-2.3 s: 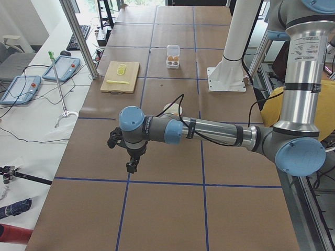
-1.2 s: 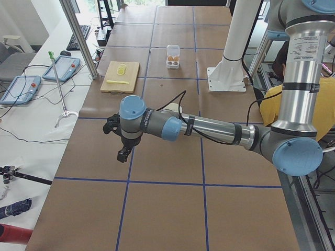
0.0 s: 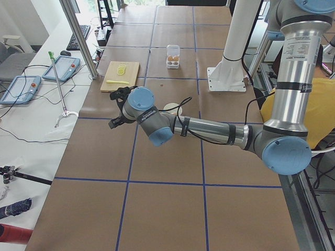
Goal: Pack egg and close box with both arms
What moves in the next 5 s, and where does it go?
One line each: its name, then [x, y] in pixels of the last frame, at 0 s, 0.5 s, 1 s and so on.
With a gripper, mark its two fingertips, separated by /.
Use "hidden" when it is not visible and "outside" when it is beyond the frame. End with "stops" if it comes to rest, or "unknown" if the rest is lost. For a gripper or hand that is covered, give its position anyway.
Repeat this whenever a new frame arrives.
brown egg: hidden hidden hidden [174, 115] [174, 115] [174, 114] [173, 113] [172, 112] [172, 111] [173, 110] [170, 104]
robot's left gripper: [116, 125]/[132, 118] [136, 115]/[148, 105] [159, 107]/[164, 96] [170, 110]/[171, 101] [171, 113]/[171, 104] [172, 115]/[171, 107] [173, 116]/[173, 108] [174, 116]/[174, 108] [173, 115]/[173, 108] [173, 114]/[173, 108] [171, 111]/[171, 105]

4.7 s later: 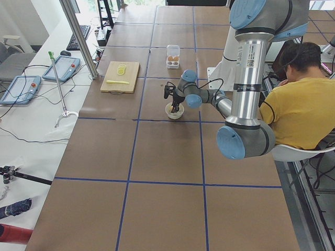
brown egg: [173, 110] [168, 99] [163, 88] [162, 73] [163, 61] [169, 58] [172, 59] [175, 61] hidden hidden hidden
robot's left gripper: [172, 113]/[172, 107] [168, 107]/[169, 102] [161, 90]/[164, 85] [157, 70]/[162, 66] [163, 60]/[168, 58] [169, 56]/[174, 54] [171, 56]/[176, 55] [170, 57]/[178, 55] [166, 56]/[176, 53] [158, 62]/[168, 58] [139, 74]/[150, 69]

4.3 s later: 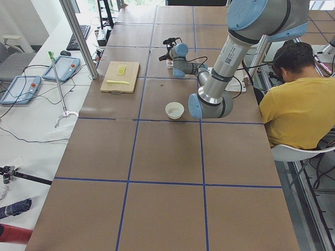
robot's left gripper: [161, 59]/[172, 56] [147, 68]/[158, 64] [132, 97]/[143, 90] [117, 134]/[127, 123] [129, 178]/[138, 162] [148, 187]/[152, 168] [146, 183]/[151, 164] [143, 180]/[149, 161] [142, 179]/[148, 160] stops
robot's right gripper: [168, 1]/outside [168, 1]/outside [168, 2]/outside [168, 2]/outside [168, 1]/outside [167, 2]/outside [167, 13]/[167, 11] [170, 29]/[170, 29] [172, 45]/[172, 45] [171, 53]/[171, 53] [167, 48]/[167, 48]

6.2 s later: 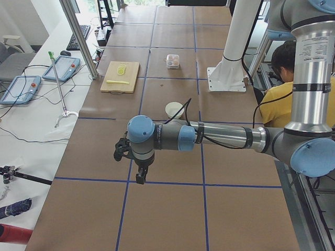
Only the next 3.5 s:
robot's left gripper: [143, 180]/[149, 161] [144, 181]/[150, 162] [147, 183]/[152, 164] [147, 183]/[152, 164] [148, 183]/[153, 164] [150, 185]/[155, 166] [153, 187]/[157, 167] [155, 188]/[159, 169]
robot's right gripper: [169, 8]/[167, 3] [176, 3]/outside [177, 3]/outside stops

